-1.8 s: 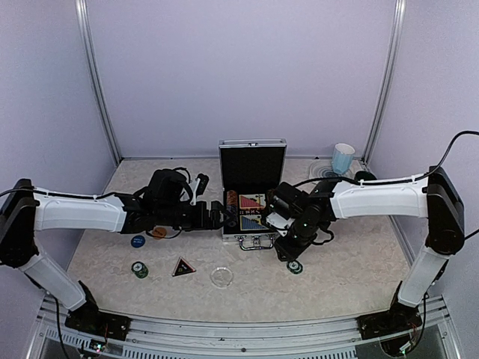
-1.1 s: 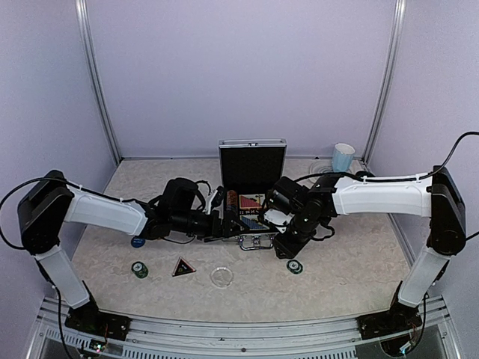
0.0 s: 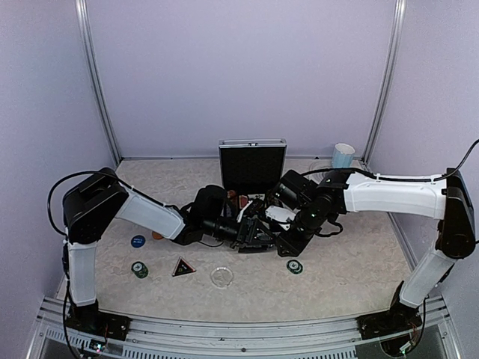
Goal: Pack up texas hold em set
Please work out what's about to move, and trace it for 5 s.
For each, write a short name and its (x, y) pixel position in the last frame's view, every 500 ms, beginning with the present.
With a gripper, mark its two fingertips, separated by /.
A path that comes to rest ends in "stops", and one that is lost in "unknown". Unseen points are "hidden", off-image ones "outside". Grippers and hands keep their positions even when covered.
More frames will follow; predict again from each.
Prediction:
robot's left gripper: (267, 248)/(277, 242) (272, 248)/(281, 242) (274, 248)/(282, 241) (271, 249)/(279, 240) (273, 250)/(279, 241) (274, 251)/(280, 239) (267, 248)/(273, 234) (269, 247)/(274, 231) (276, 249)/(278, 233) (277, 252)/(280, 238) (277, 253)/(279, 243)

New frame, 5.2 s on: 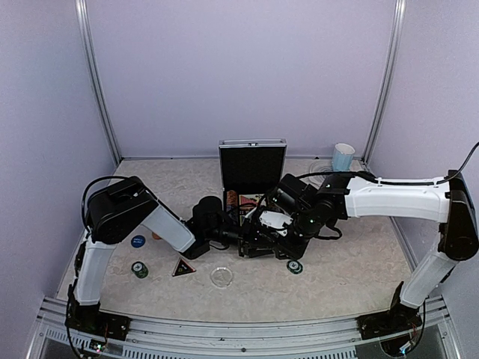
stack of green poker chips: hidden hidden (272, 231) (267, 196) (273, 204) (278, 214) (277, 217) (277, 219) stops
robot's left gripper: (279, 250)/(280, 245) (279, 250)/(279, 245) (269, 237)/(270, 233) (262, 193)/(265, 194) (275, 199)/(277, 205) (275, 211)/(275, 219) (273, 217)/(274, 224) (274, 217)/(275, 224) (276, 217)/(277, 225) (276, 217)/(277, 225) (273, 217)/(274, 229)
robot's right gripper: (278, 257)/(283, 246) (278, 257)/(284, 245) (268, 250)/(283, 222) (286, 219)/(309, 200) (309, 215)/(336, 204) (311, 216)/(338, 207) (312, 218)/(339, 209) stops

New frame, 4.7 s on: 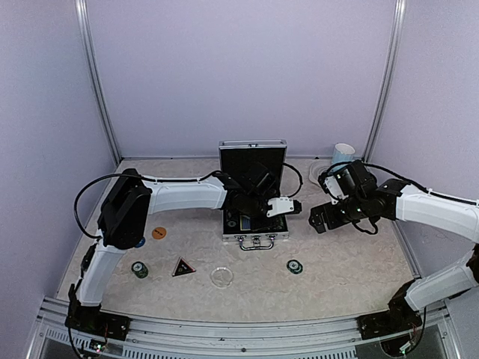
robot's left gripper: (275, 217)/(276, 227) (272, 214)/(274, 229) (271, 216)/(273, 228) (267, 218)/(269, 228) (264, 216)/(266, 226) (265, 216)/(267, 227) (263, 200)/(267, 212) (261, 212)/(265, 224) (263, 216)/(267, 228) stops

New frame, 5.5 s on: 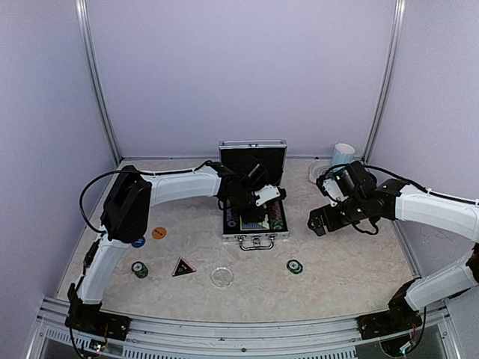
robot's left gripper: (260, 215)/(263, 221) (259, 208)/(264, 219) (253, 203)/(262, 218) (254, 207)/(262, 221) (254, 208)/(263, 222) (256, 210)/(264, 223) (257, 212)/(263, 222) (258, 213)/(262, 220) (255, 209)/(260, 217) (261, 222)/(266, 229) (260, 218)/(267, 226)
robot's right gripper: (309, 224)/(335, 215) (309, 225)/(335, 215) (309, 225)/(335, 215) (309, 225)/(334, 216) (308, 226)/(334, 216) (308, 226)/(333, 216) (307, 226)/(333, 216) (308, 227)/(333, 217) (309, 224)/(335, 214) (308, 223)/(333, 213) (300, 234)/(324, 223)

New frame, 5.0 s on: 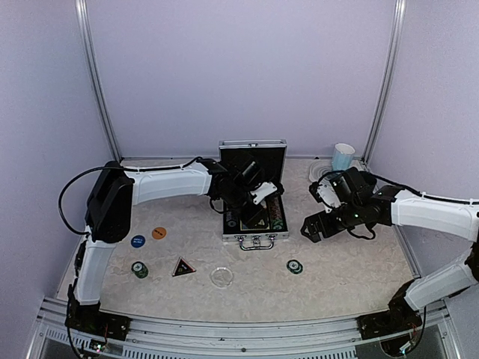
robot's left gripper: (260, 219)/(266, 227) (252, 199)/(263, 207) (251, 208)/(263, 218) (253, 213)/(264, 222) (256, 214)/(264, 221) (257, 214)/(266, 220) (262, 216)/(271, 223) (266, 218)/(274, 226) (273, 222)/(281, 230) (278, 221)/(285, 229) (278, 221)/(286, 229)
robot's right gripper: (301, 232)/(325, 222) (297, 234)/(320, 223) (297, 233)/(322, 222) (297, 233)/(322, 222) (298, 233)/(322, 222) (298, 233)/(322, 221) (298, 233)/(322, 222) (290, 217)/(311, 215) (296, 210)/(309, 221) (288, 210)/(294, 220) (285, 211)/(289, 219)

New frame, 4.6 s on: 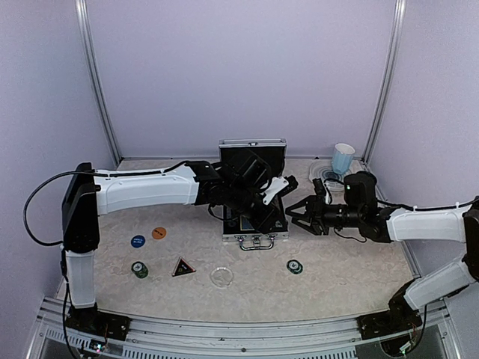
single green poker chip: hidden hidden hidden hidden (284, 210) (287, 197) hidden hidden hidden hidden hidden
robot's left gripper: (278, 220)/(286, 229) (278, 221)/(286, 229) (278, 221)/(286, 229) (278, 219)/(287, 231) (249, 212)/(270, 228) (198, 200)/(219, 202) (182, 203)/(202, 202) stops
robot's right gripper: (287, 210)/(293, 220) (284, 212)/(288, 220) (284, 217)/(285, 221) (284, 221)/(284, 221) (284, 205)/(284, 206) (277, 204)/(277, 203) (277, 214)/(277, 214) (275, 218)/(275, 218) (274, 223)/(274, 223) stops

